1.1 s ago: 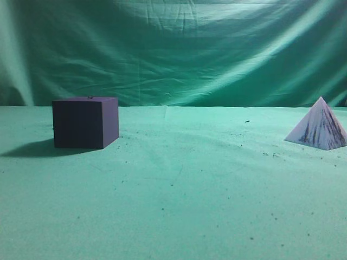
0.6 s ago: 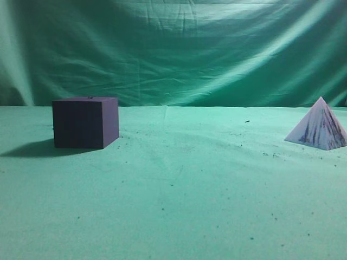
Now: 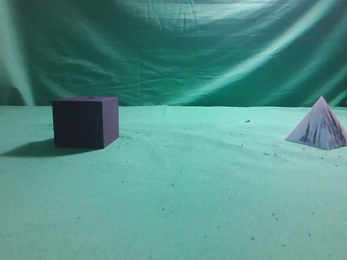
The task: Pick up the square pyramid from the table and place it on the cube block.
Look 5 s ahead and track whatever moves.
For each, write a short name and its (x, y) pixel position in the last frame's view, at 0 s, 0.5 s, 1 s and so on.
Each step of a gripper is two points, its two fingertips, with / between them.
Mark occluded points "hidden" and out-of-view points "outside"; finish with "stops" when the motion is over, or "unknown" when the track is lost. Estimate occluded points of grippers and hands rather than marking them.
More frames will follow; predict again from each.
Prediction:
white marbled square pyramid: (319, 128) (319, 128) (319, 128) (318, 128) (318, 128) (310, 96) (302, 64) (228, 24) (122, 49) (90, 79) (89, 81)
black robot gripper: outside outside outside outside (296, 140)/(343, 135) (291, 109)/(334, 104) (285, 79)/(325, 73) (213, 38)/(250, 33) (106, 63)/(145, 58) (74, 94)/(113, 90) outside

